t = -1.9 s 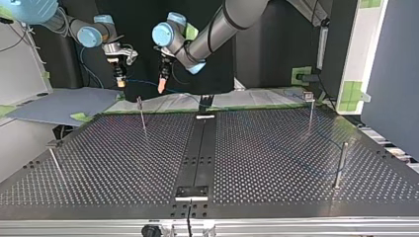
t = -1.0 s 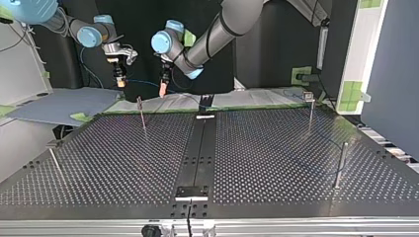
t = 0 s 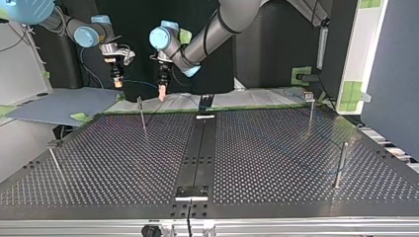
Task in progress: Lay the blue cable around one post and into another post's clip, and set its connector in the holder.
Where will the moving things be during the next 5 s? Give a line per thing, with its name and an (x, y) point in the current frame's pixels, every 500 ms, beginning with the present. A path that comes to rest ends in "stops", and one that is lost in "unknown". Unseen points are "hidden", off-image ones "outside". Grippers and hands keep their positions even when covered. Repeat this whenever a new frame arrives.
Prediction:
blue cable with connector: (264, 136) (262, 135) (259, 134) (257, 134) (255, 133) stops
robot's left gripper: (162, 91) (154, 89) (158, 93) (161, 97) (163, 100) (163, 104) (168, 107) (162, 104) (158, 104) (164, 99) (162, 83)
robot's right gripper: (120, 82) (114, 87) (105, 86) (100, 90) (100, 92) (98, 95) (94, 98) (93, 98) (94, 97) stops

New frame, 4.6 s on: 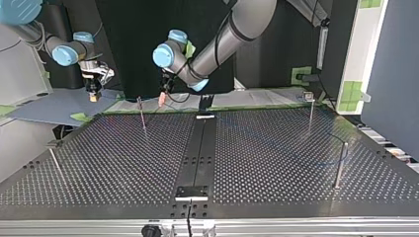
robot's left gripper: (164, 95) (160, 83) (158, 87) (158, 88) (159, 88) (159, 89) (160, 89) (161, 90) (175, 104) (186, 104) (200, 99)

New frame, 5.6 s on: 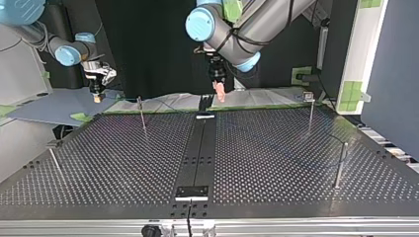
robot's left gripper: (219, 88) (241, 82) (260, 84) (277, 97) (299, 108) (330, 107) (346, 109) (334, 108) (338, 129) (339, 130) (332, 134)

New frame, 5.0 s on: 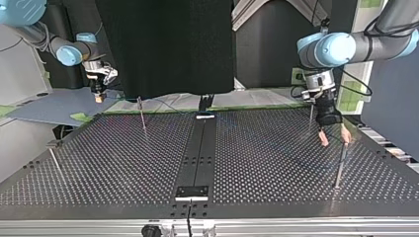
robot's left gripper: (332, 134) (340, 149) (339, 158) (340, 163) (339, 165) (335, 162) (320, 165) (306, 152) (304, 134) (325, 134) (345, 136)

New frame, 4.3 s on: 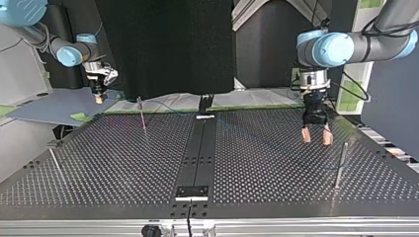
blue cable with connector: (254, 137) (254, 137) (254, 137) (254, 137) (254, 137) (251, 136) (245, 134) (238, 131) (231, 128) stops
robot's left gripper: (314, 133) (336, 132) (346, 147) (353, 155) (347, 153) stops
robot's right gripper: (101, 98) (102, 98) (102, 98) (102, 98) (102, 98) (95, 100) (79, 105) (58, 119) (46, 122) (41, 129) (51, 132)

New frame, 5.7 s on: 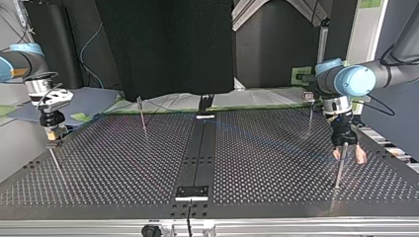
robot's right gripper: (57, 133) (51, 134) (50, 134) (48, 136) (47, 136) (51, 138) (54, 139) (56, 137) (54, 139) (53, 139) (51, 140)

